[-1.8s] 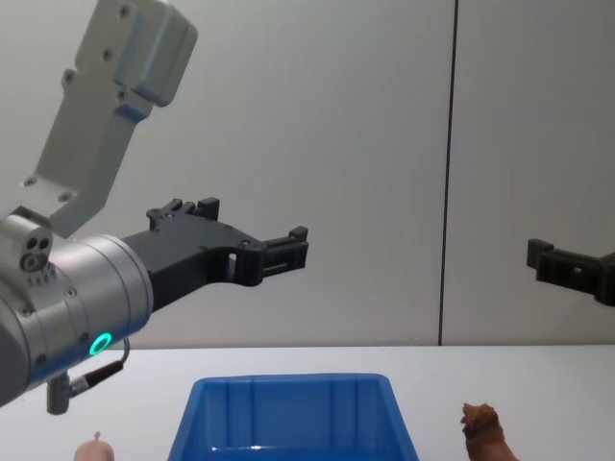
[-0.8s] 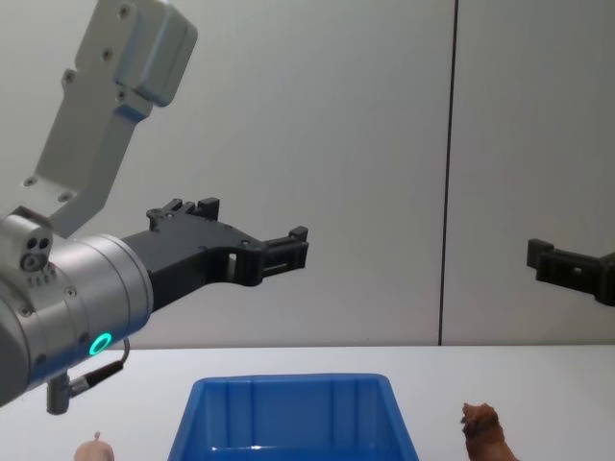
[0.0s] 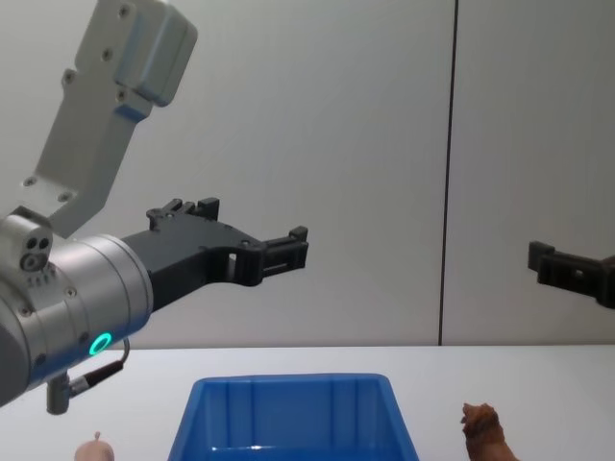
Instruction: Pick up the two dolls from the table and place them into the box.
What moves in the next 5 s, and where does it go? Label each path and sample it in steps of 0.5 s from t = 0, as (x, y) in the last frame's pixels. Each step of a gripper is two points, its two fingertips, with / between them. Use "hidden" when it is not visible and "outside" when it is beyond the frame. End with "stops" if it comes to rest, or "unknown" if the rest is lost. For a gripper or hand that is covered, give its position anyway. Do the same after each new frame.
blue round toy: hidden hidden hidden hidden hidden hidden hidden hidden (606, 430) (577, 331) (537, 257)
right gripper: (534, 255)/(613, 230) outside outside outside (593, 457)/(613, 430) outside outside outside (593, 438)/(611, 422) (562, 337)/(591, 323) (519, 263)/(558, 250)

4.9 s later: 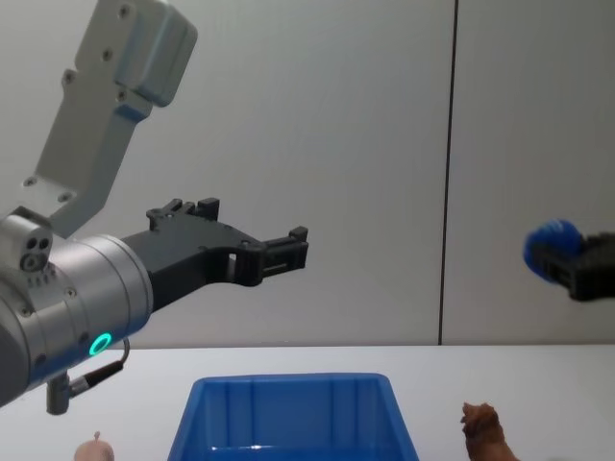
blue round toy: (554, 252) (465, 280) (375, 309) (324, 357) hidden (288, 451) (291, 451) stops
right gripper: (536, 256)/(576, 244) (449, 287)/(486, 273) (362, 318)/(397, 302) (287, 389)/(329, 362) (259, 420)/(314, 375) (307, 408)/(372, 361) (409, 389)/(478, 350) (510, 370)/(584, 340) (512, 415)/(574, 391) (514, 459)/(563, 443) (480, 459)/(528, 446)

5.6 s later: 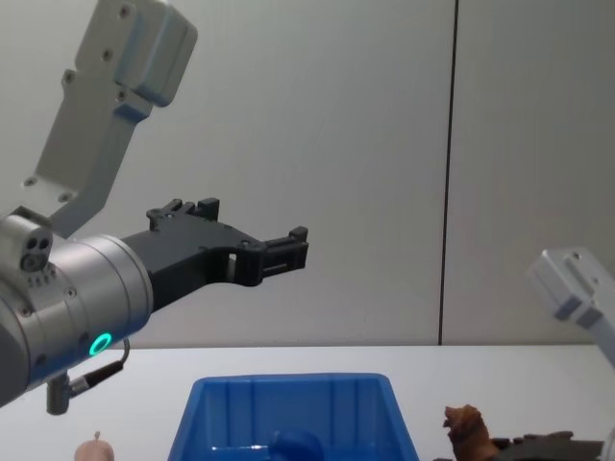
blue round toy: (295, 451) (295, 451) (295, 451) (295, 451) (295, 451) (295, 451) (284, 450) (272, 445) stops
brown toy lion: (479, 453) (469, 454) (461, 435) (445, 368) (418, 289) (371, 303) (330, 402) hidden hidden hidden hidden
left gripper: (301, 240)/(210, 209) (301, 240)/(210, 209) (301, 240)/(210, 209) (301, 240)/(210, 209) (301, 240)/(210, 209) (301, 240)/(210, 209) (301, 240)/(210, 209) (301, 240)/(210, 209) (293, 242)/(203, 212) (281, 246)/(191, 216) (263, 252)/(173, 224)
right gripper: (437, 459)/(483, 449) (439, 459)/(469, 450) (432, 445)/(460, 430) (415, 378)/(445, 360) (387, 296)/(417, 278) (343, 315)/(372, 291) (318, 376)/(356, 344) (312, 417)/(363, 372) (355, 392)/(415, 350) (421, 344)/(487, 313) (487, 300)/(558, 280)

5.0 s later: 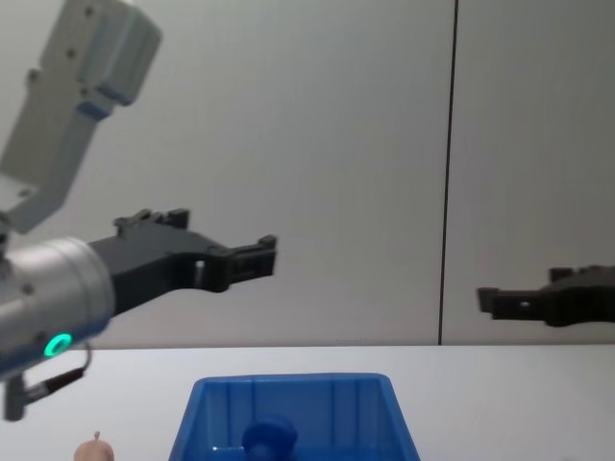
pink toy pig: (94, 458) (94, 458) (94, 458) (94, 458) (94, 458) hidden hidden (77, 458) (72, 457) (77, 451) (89, 408)
left gripper: (270, 249)/(181, 220) (159, 303)/(63, 281) (119, 365)/(23, 353) (152, 384)/(86, 378) (140, 412)/(86, 401) (144, 444)/(95, 432) (140, 458)/(97, 451) (130, 459)/(97, 459) (118, 459)/(101, 459) (117, 459)/(102, 459) (131, 425)/(111, 422)
right gripper: (482, 300)/(554, 279) (550, 303)/(613, 300) (572, 306)/(613, 303) (578, 307)/(613, 303) stops

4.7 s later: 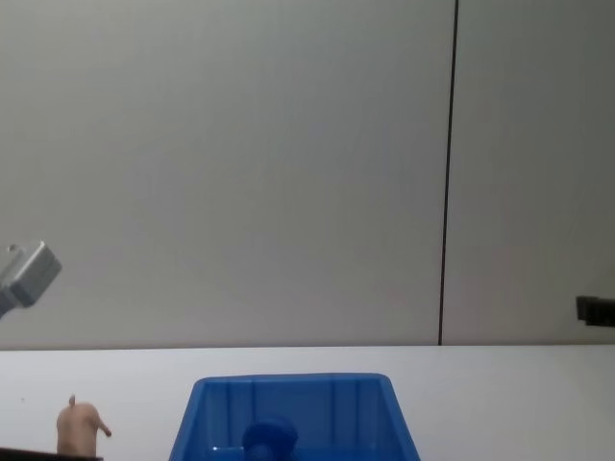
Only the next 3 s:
pink toy pig: (78, 448) (96, 381) (164, 351) (232, 321) (303, 400) (330, 456) (330, 456)
left gripper: (118, 459)/(102, 459) (139, 401)/(117, 396) (207, 367)/(182, 365) (275, 334)/(247, 334) (331, 320)/(286, 324) (346, 311)/(282, 317) (331, 275)/(266, 277)

